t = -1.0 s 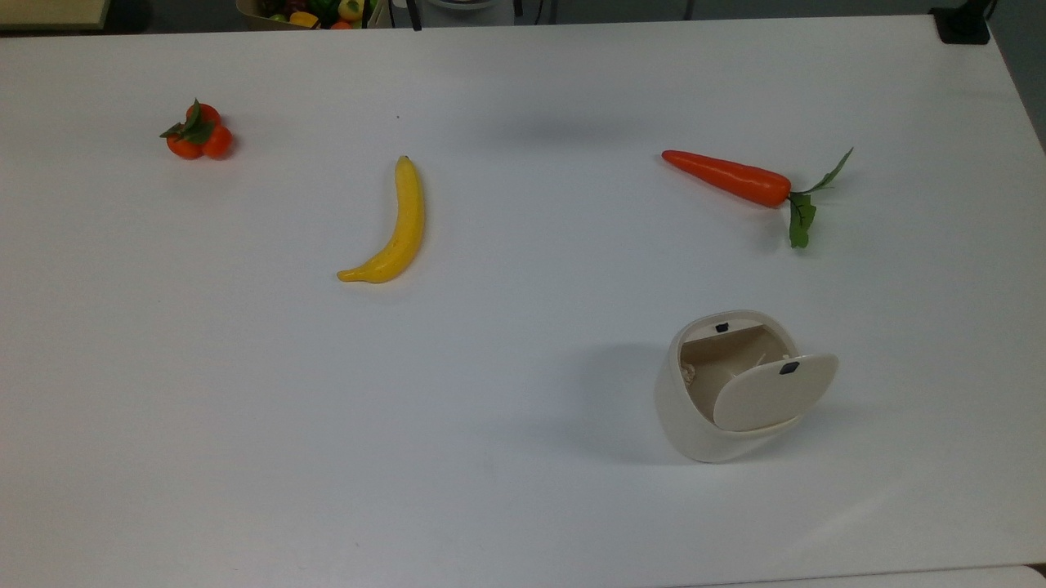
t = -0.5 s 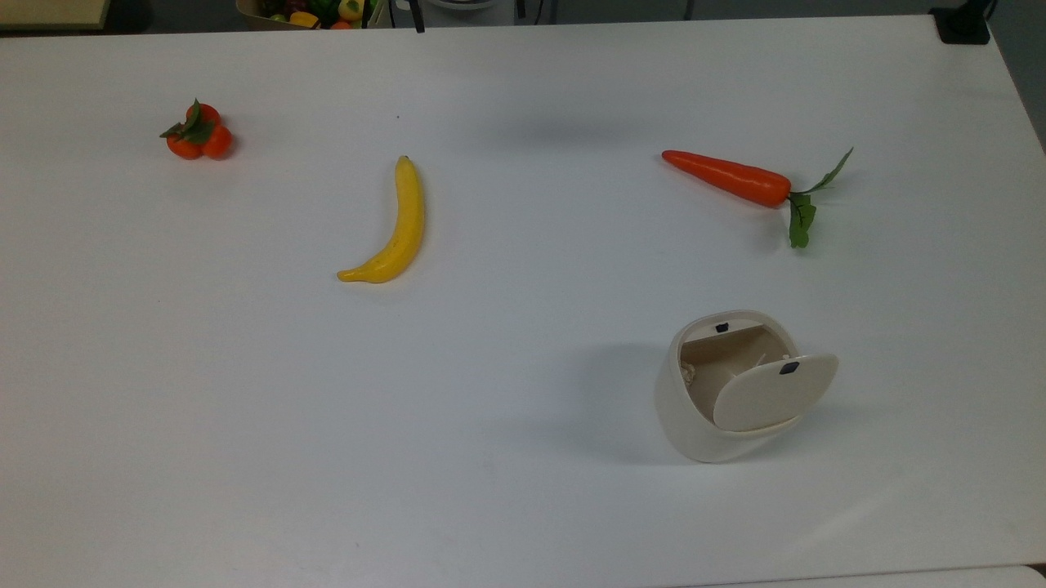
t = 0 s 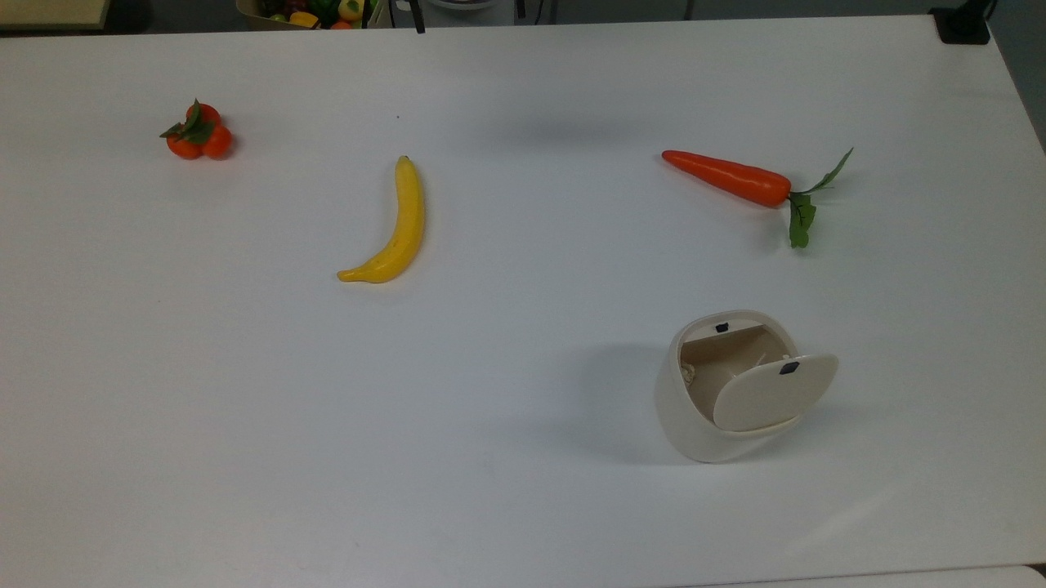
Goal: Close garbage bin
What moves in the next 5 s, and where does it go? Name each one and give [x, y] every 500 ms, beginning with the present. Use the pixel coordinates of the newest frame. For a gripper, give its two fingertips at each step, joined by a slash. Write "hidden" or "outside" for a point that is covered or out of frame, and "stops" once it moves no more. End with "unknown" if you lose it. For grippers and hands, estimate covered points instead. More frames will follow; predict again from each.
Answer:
gripper: [424, 28]/[516, 15] [464, 50]/[487, 46] [487, 71]/[487, 71] [571, 131]/[571, 131] [672, 254]/[673, 254] [731, 334]/[731, 334] [766, 372]/[767, 372] [786, 388]/[787, 388] [783, 392]/[783, 392] [786, 373]/[786, 373] [764, 362]/[764, 362]

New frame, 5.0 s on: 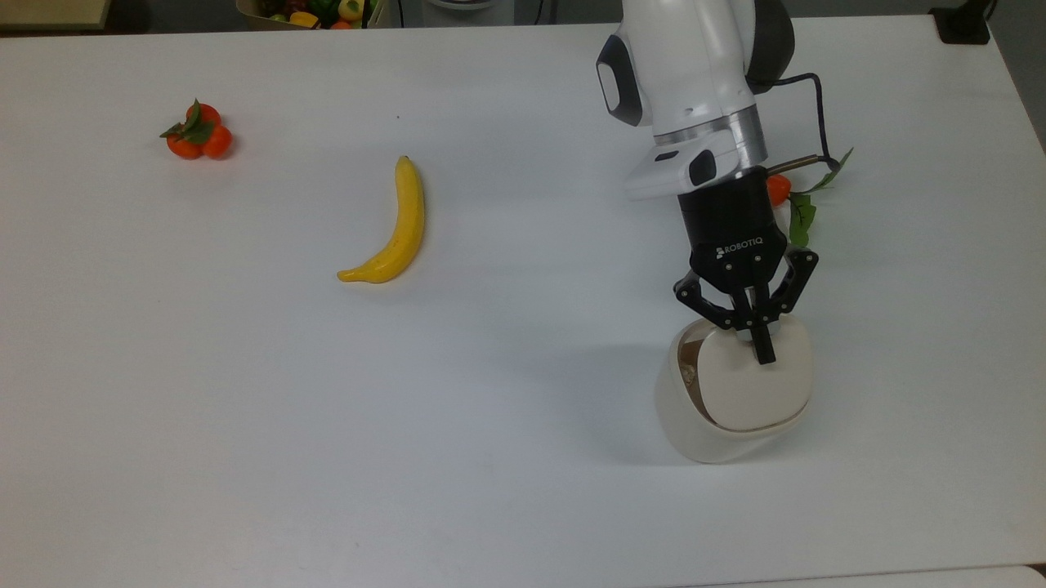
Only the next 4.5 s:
gripper: [765, 362]/[766, 362] [732, 359]/[732, 359] [739, 352]/[739, 352] [758, 337]/[759, 337] [762, 333]/[762, 333] [762, 323]/[762, 323] [666, 219]/[700, 213] [551, 64]/[643, 65] outside [403, 7]/[497, 1]

